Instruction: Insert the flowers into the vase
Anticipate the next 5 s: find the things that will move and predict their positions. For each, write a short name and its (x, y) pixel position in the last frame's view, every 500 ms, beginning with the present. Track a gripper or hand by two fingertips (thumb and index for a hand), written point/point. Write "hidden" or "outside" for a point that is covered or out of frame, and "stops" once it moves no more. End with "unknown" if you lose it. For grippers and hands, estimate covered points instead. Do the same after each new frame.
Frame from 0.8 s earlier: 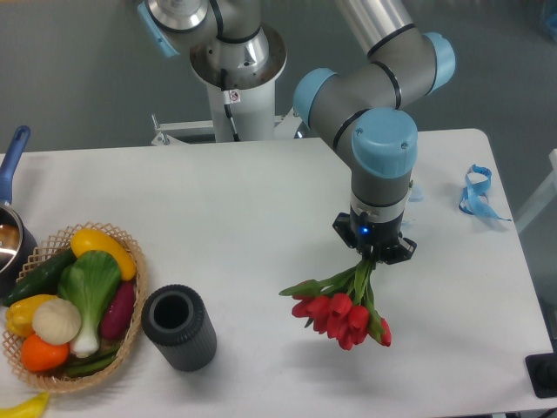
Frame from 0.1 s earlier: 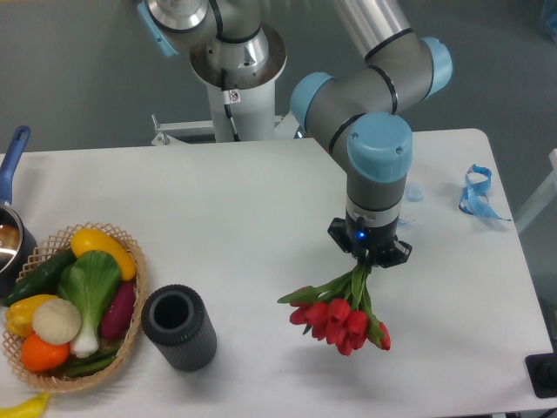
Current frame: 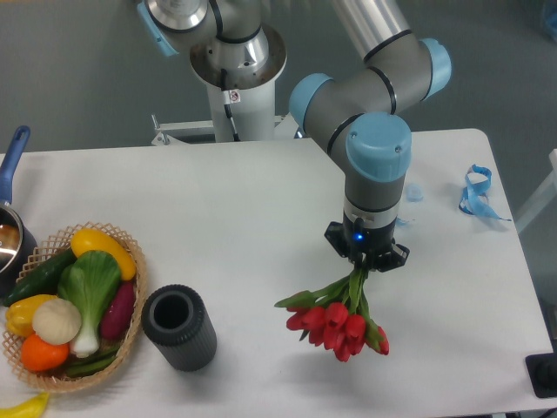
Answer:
red tulip bouquet: (341, 314) (305, 341) (236, 340) (198, 316) (160, 293) (122, 270) (91, 269) (76, 275) (68, 273) (77, 277) (106, 284)
gripper: (367, 267)/(365, 266) (339, 303)/(337, 302) (264, 320)/(261, 318) (213, 324)/(211, 322) (190, 312)/(186, 308) (164, 302)/(158, 296) (121, 297)/(116, 290) (121, 310)/(117, 303) (108, 304)/(103, 295) (110, 306)/(106, 296) (150, 312)/(144, 301)

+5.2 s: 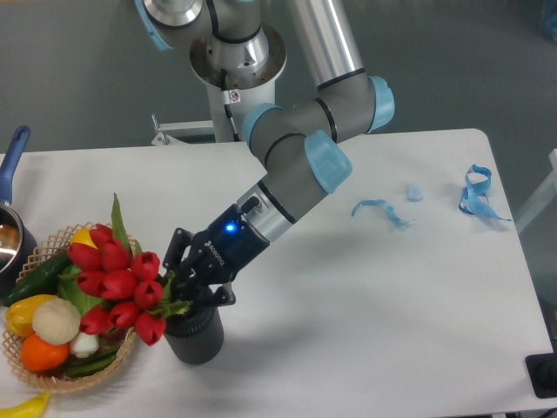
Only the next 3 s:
red tulip bouquet: (122, 286) (161, 300) (160, 296) (162, 292) (164, 288) (169, 245) (173, 184)
dark gray ribbed vase: (191, 322) (193, 320) (191, 320) (193, 317) (195, 313) (197, 278) (199, 229)
human hand: outside outside outside outside outside (214, 305)/(160, 279) (218, 259)/(165, 230)
gripper: (162, 313)/(154, 300) (190, 318)/(170, 289) (210, 311)/(185, 274) (257, 302)/(220, 263) (321, 291)/(276, 256) (380, 277)/(330, 252) (418, 256)/(370, 237)

